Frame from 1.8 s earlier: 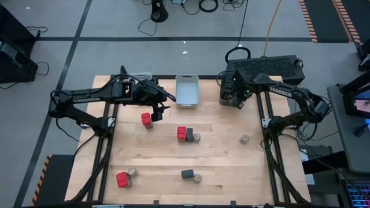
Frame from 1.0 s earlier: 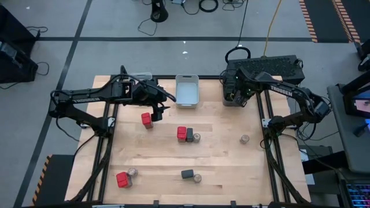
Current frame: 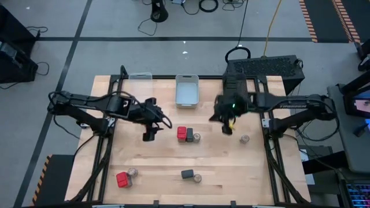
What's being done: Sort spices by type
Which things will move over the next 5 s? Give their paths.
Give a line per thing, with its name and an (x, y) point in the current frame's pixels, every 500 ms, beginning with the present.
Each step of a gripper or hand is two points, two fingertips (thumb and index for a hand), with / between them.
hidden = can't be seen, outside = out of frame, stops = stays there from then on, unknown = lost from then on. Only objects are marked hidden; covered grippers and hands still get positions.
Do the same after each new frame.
robot's left gripper: (163, 117)/(163, 129) (158, 122)/(158, 134) (158, 126)/(157, 138) (158, 128)/(156, 140) (158, 128)/(156, 140) (158, 128)/(156, 140) (158, 128)/(156, 141) (159, 127)/(157, 139) (164, 115)/(164, 127) (163, 107)/(163, 119) (164, 104)/(164, 116)
robot's right gripper: (209, 121)/(209, 121) (193, 151)/(193, 150) (187, 168)/(185, 162) (186, 179)/(183, 168) (186, 178)/(184, 167) (186, 177)/(185, 168) (186, 173)/(186, 169) (205, 131)/(205, 126) (229, 92)/(230, 89) (231, 92)/(231, 89) (230, 95)/(230, 92)

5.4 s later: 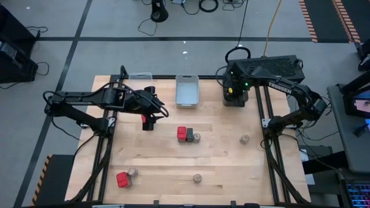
robot's right gripper: (230, 98)/(230, 94) (230, 101)/(230, 96) (229, 101)/(229, 95) (227, 94)/(227, 88) (210, 111)/(207, 105) (195, 125)/(191, 119) (187, 132)/(185, 126) (188, 141)/(185, 129) (185, 141)/(182, 127) (182, 137)/(181, 124) (185, 136)/(185, 121)

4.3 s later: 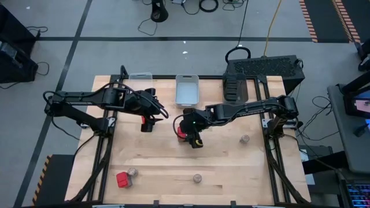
robot's right gripper: (183, 141)/(180, 127) (184, 136)/(184, 121) (186, 137)/(186, 122) (189, 141)/(188, 127) (190, 142)/(189, 128) (190, 142)/(189, 128) (189, 139)/(189, 129) (191, 132)/(191, 123) (211, 97)/(214, 88) (231, 79)/(233, 69) (240, 76)/(240, 66)

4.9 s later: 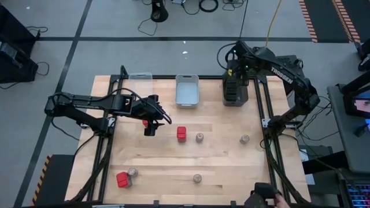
hand on the right: (274, 206)/(277, 195) (273, 206)/(275, 194) (271, 206)/(273, 194) (270, 205)/(271, 193) (269, 204)/(269, 190) (271, 205)/(271, 191) outside outside outside outside outside
robot's right gripper: (238, 75)/(238, 66) (241, 81)/(241, 72) (239, 84)/(239, 75) (238, 86)/(238, 77) (235, 84)/(237, 74) (235, 84)/(237, 74) (240, 75)/(242, 73) (245, 78)/(245, 78) (242, 81)/(242, 81) (244, 78)/(244, 78) (240, 75)/(240, 75)

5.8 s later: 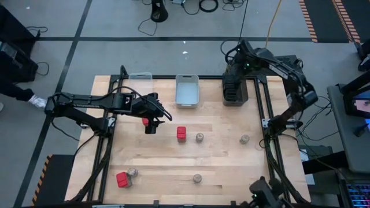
robot's left gripper: (165, 110)/(165, 121) (165, 110)/(165, 121) (163, 121)/(163, 132) (148, 120)/(151, 132) (145, 109)/(149, 119) (150, 110)/(154, 121) (154, 116)/(156, 127) (156, 118)/(159, 128) stops
robot's right gripper: (241, 70)/(241, 70) (215, 96)/(215, 96) (211, 127)/(211, 127) (213, 142)/(213, 142) (205, 133)/(205, 133) (215, 130)/(215, 127) (227, 130)/(230, 123) (204, 133)/(206, 125) (205, 134)/(207, 126) (201, 139)/(201, 131) (200, 141)/(200, 133)

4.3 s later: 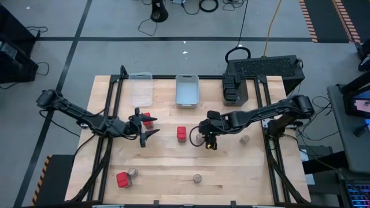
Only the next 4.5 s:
silver-lidded glass spice jar: (199, 138) (199, 138) hidden hidden hidden hidden hidden hidden (189, 88) (187, 81)
robot's right gripper: (202, 137)/(203, 129) (200, 141)/(200, 133) (199, 141)/(199, 134) (198, 141)/(198, 134) (199, 140)/(199, 133) (200, 141)/(201, 132) (200, 139)/(200, 133) (192, 128)/(192, 122) (189, 89)/(190, 84) (189, 82)/(191, 78)

